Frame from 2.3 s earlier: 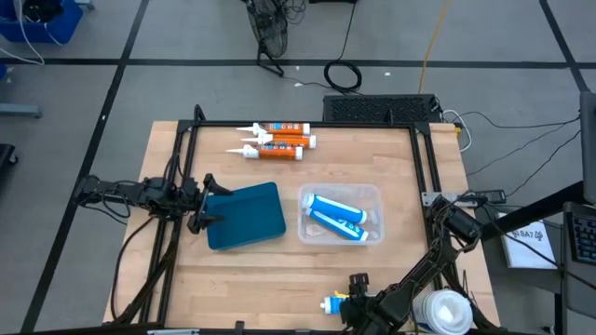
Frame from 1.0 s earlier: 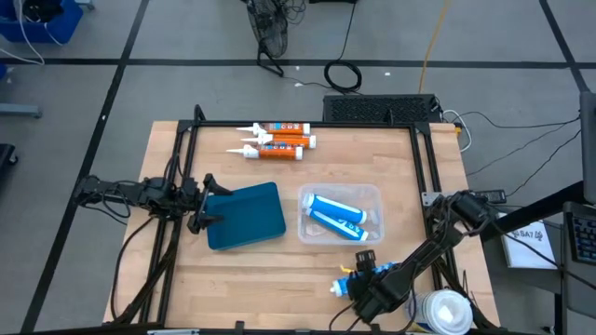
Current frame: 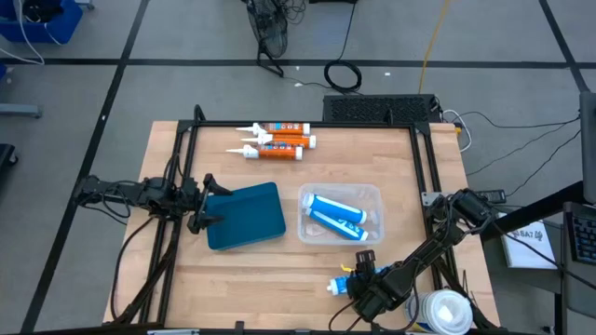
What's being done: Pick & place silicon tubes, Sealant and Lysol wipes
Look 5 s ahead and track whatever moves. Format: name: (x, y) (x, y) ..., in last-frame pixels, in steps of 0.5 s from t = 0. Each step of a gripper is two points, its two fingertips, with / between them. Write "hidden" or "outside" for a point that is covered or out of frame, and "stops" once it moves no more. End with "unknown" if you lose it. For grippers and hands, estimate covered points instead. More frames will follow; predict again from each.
blue silicone tube: (362, 280) (360, 280) (360, 280) (358, 285) (352, 275) (346, 264) (342, 248) (339, 232) (337, 219) stops
robot's right gripper: (364, 282)/(362, 269) (363, 283)/(361, 270) (363, 283)/(361, 270) (358, 292)/(356, 278) (340, 324)/(332, 309) (337, 281)/(331, 262) (325, 222)/(327, 207) (331, 225)/(333, 213) (333, 226)/(336, 213) (330, 227)/(333, 213) (327, 226)/(329, 213)

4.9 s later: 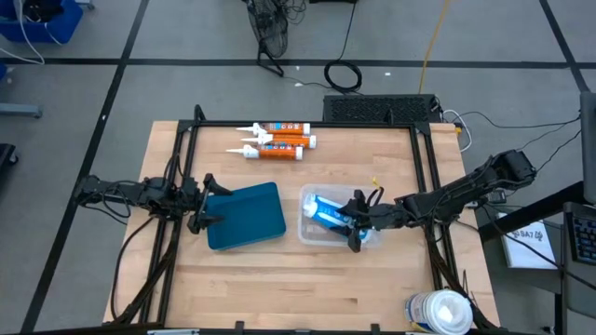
robot's right gripper: (327, 226)/(330, 213) (326, 227)/(329, 211) (326, 231)/(326, 211) (342, 230)/(339, 209) (342, 231)/(339, 208) (353, 229)/(350, 207) (368, 226)/(363, 204) (373, 224)/(369, 203) stops

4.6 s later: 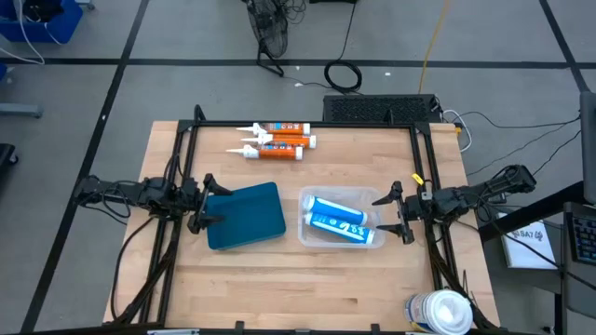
orange sealant tube: (268, 152) (268, 152) (268, 152) (268, 152) (268, 152) (268, 152) (268, 152) (264, 160) (251, 159) (238, 175) (228, 210)
robot's left gripper: (233, 194)/(225, 217) (233, 194)/(225, 216) (228, 188)/(219, 212) (227, 169)/(230, 189) (229, 153)/(240, 167) (265, 126)/(277, 145) (277, 141)/(285, 159) (269, 155)/(277, 172) (265, 158)/(269, 167) (249, 160)/(255, 171) (239, 204)/(245, 215)

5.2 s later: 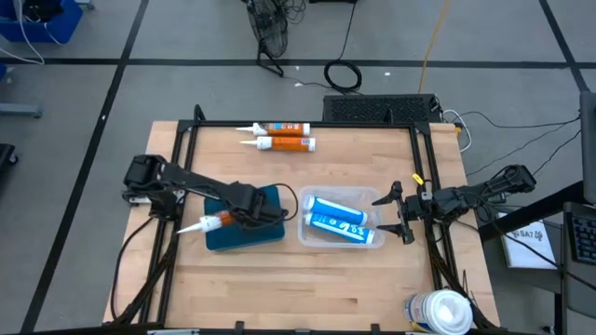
orange sealant tube: (226, 218) (232, 208) (238, 204) stops
orange sealant tube: (280, 143) (280, 144) (280, 145) (280, 145) (280, 146) (280, 146) (267, 162) (251, 180) (236, 198) (233, 219) (236, 221)
robot's left gripper: (238, 209)/(243, 220) (239, 198)/(248, 217) (241, 197)/(248, 213) (270, 146)/(275, 161) (278, 126)/(283, 138) (278, 140)/(281, 152) (274, 147)/(276, 157) (253, 135)/(258, 147) (230, 200)/(237, 212) (226, 226)/(230, 239) (231, 216)/(234, 229)

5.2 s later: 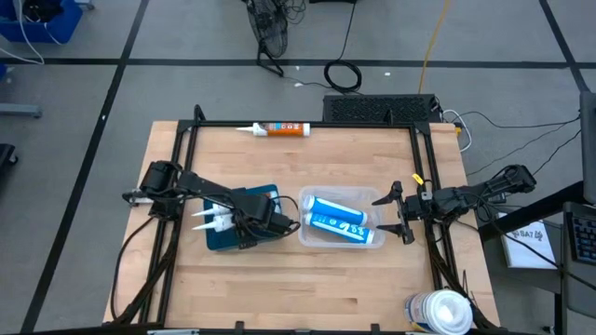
robot's left gripper: (235, 214)/(238, 226) (235, 211)/(237, 220) (232, 213)/(232, 214) (238, 188)/(239, 191) (262, 174)/(262, 174) (286, 146)/(289, 150) (293, 125)/(303, 135) (298, 112)/(312, 123) (302, 109)/(315, 119) (315, 127)/(324, 139) (327, 173)/(329, 189)

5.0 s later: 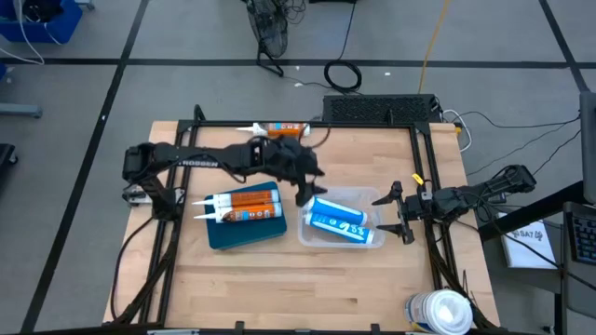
robot's left gripper: (327, 173)/(329, 189) (318, 225)/(315, 243) (304, 228)/(304, 244) (299, 197)/(300, 214) (279, 139)/(287, 154) (267, 102)/(278, 112) (274, 116)/(283, 125) (273, 134)/(279, 143) (278, 113)/(286, 123) (266, 114)/(276, 120) (265, 136)/(274, 143)

